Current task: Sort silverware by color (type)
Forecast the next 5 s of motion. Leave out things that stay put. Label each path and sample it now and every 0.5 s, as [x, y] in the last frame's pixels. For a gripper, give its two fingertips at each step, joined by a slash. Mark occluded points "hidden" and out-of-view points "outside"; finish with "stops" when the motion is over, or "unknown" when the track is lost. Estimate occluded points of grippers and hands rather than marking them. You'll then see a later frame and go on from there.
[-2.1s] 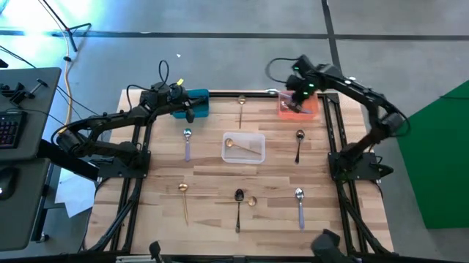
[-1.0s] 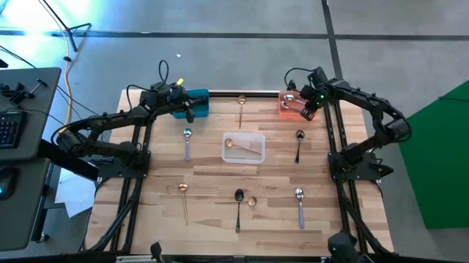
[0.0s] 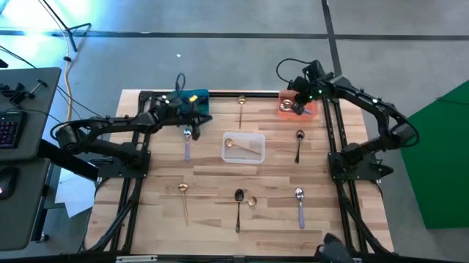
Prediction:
gold spoon: [237, 202] [237, 202] [237, 202] [236, 202] [235, 203] [236, 196] [240, 164] [240, 148] [243, 145] [244, 149] [244, 149]
robot's left gripper: [213, 118]/[213, 118] [222, 144]/[222, 145] [222, 171]/[222, 173] [231, 193]/[230, 201] [228, 199]/[228, 205] [226, 200]/[226, 200] [230, 158]/[230, 158] [231, 141]/[231, 141] [239, 145]/[239, 145] [237, 146]/[237, 147] [243, 140]/[243, 144]
robot's right gripper: [292, 100]/[293, 100] [272, 121]/[272, 121] [271, 145]/[271, 145] [271, 151]/[271, 151] [272, 154]/[272, 154] [272, 153]/[272, 153] [272, 147]/[272, 147] [272, 143]/[272, 143] [273, 140]/[273, 140] [273, 139]/[273, 139] [271, 136]/[271, 136]

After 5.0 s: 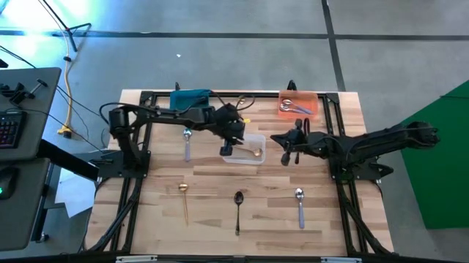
black spoon: [299, 146] [299, 146] [299, 146] [299, 146] [297, 145] [287, 138] [271, 121] [269, 119] stops
robot's left gripper: [243, 140]/[243, 144] [234, 131]/[234, 131] [223, 124]/[223, 124] [221, 121]/[221, 121] [220, 120]/[220, 121] [220, 120]/[220, 120] [226, 121]/[227, 125] [256, 118]/[254, 124] [270, 124]/[267, 131] [272, 124]/[270, 127] [272, 121]/[272, 121]
robot's right gripper: [271, 136]/[271, 136] [274, 137]/[274, 137] [277, 144]/[277, 144] [299, 145]/[305, 144] [299, 141]/[302, 141] [283, 132]/[283, 132] [268, 114]/[268, 114] stops

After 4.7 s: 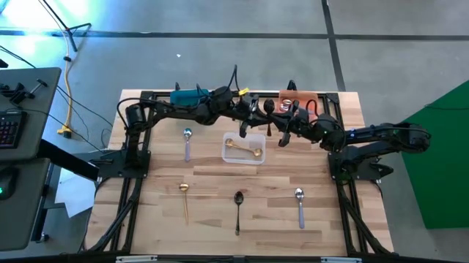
black spoon: [269, 117] [267, 114] [265, 113] hidden hidden [192, 103] stops
purple-handled silver spoon: [300, 208] [300, 208] [300, 208] [300, 208] [300, 208] [300, 208] [300, 208] [300, 208] [300, 208] [300, 208] [300, 189]
robot's left gripper: [273, 122]/[273, 122] [272, 119]/[272, 119] [267, 114]/[267, 114] [220, 91]/[220, 91] [189, 90]/[189, 90] [190, 99]/[190, 99] [190, 102]/[191, 105] [201, 99]/[203, 102] [211, 118]/[211, 119] [211, 125]/[211, 125] [211, 124]/[211, 125]
robot's right gripper: [267, 113]/[267, 113] [265, 113]/[265, 113] [267, 109]/[268, 105] [264, 113]/[266, 110] [265, 112]/[265, 112] [265, 112]/[265, 112] [265, 111]/[265, 110] [266, 126]/[269, 122] [283, 166]/[284, 166] [297, 203]/[303, 202] [297, 201]/[298, 200]

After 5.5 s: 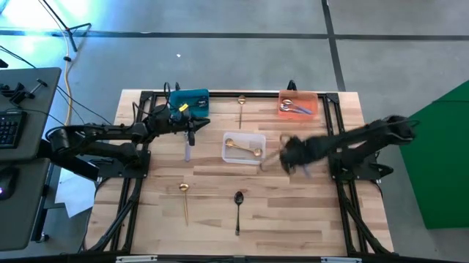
purple-handled silver spoon: [299, 159] [296, 106] [296, 105] [296, 107] [296, 108] hidden hidden [296, 108] stops
gold spoon: [185, 203] [185, 203] [185, 203] [185, 203] [185, 203] [185, 203] [185, 203] [185, 203] [185, 203] hidden [199, 162]
robot's left gripper: [210, 121]/[210, 121] [209, 117]/[210, 118] [207, 113]/[208, 113] [207, 115]/[207, 115] [207, 121]/[207, 121] [203, 131]/[203, 131] [190, 155]/[190, 155] [178, 186]/[178, 186] [182, 189]/[188, 190] [188, 183]/[189, 184] [203, 156]/[203, 156]
robot's right gripper: [297, 158]/[297, 158] [296, 105]/[296, 105] [292, 100]/[292, 100] [291, 102]/[291, 101] [271, 106]/[271, 106] [250, 123]/[250, 123] [254, 122]/[254, 122] [263, 129]/[263, 129] [264, 146]/[264, 146] [264, 152]/[264, 152] [265, 144]/[265, 144]

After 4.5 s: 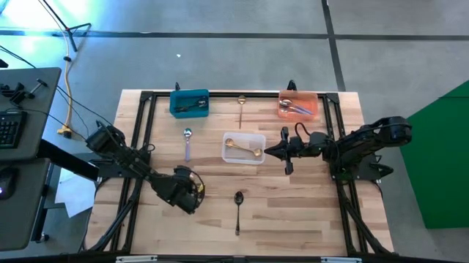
gold spoon: hidden [199, 162] [228, 138] [241, 143] [241, 147] stops
robot's left gripper: [189, 183]/[190, 183] [206, 153]/[206, 154] [236, 126]/[236, 126] [253, 141]/[253, 141] [249, 143]/[248, 144] [244, 140]/[244, 143] [222, 136]/[222, 136] [213, 129]/[213, 129] [209, 132]/[209, 132] stops
robot's right gripper: [264, 152]/[264, 152] [265, 143]/[265, 143] [268, 129]/[268, 129] [268, 128]/[268, 128] [268, 128]/[268, 128] [268, 129]/[268, 129] [260, 140]/[261, 138] [247, 145]/[247, 139] [247, 149]/[247, 144] [251, 148]/[251, 147] [244, 145]/[244, 145]

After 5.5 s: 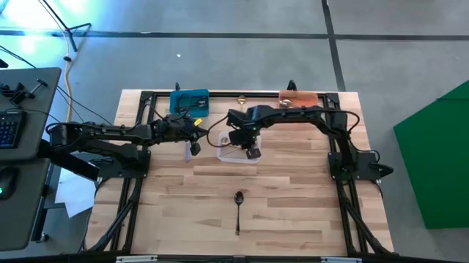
purple-handled silver spoon: [188, 145] [188, 145] [188, 145] [188, 145] [188, 145] [189, 145] [190, 148] [206, 159] stops
robot's left gripper: [209, 132]/[209, 132] [209, 132]/[209, 132] [205, 131]/[205, 131] [198, 133]/[198, 133] [182, 138]/[187, 141] [186, 140]/[191, 142] [191, 145]/[192, 145] [208, 120]/[208, 120] [207, 148]/[211, 152] [209, 154]/[214, 158] [209, 154]/[209, 154]
robot's right gripper: [242, 149]/[242, 149] [246, 144]/[245, 140] [251, 137]/[251, 137] [250, 128]/[250, 128] [259, 119]/[259, 119] [264, 117]/[264, 117] [267, 93]/[267, 93] [264, 97]/[265, 96] [264, 99]/[267, 95] [265, 97]/[268, 92] [266, 96]/[269, 91]

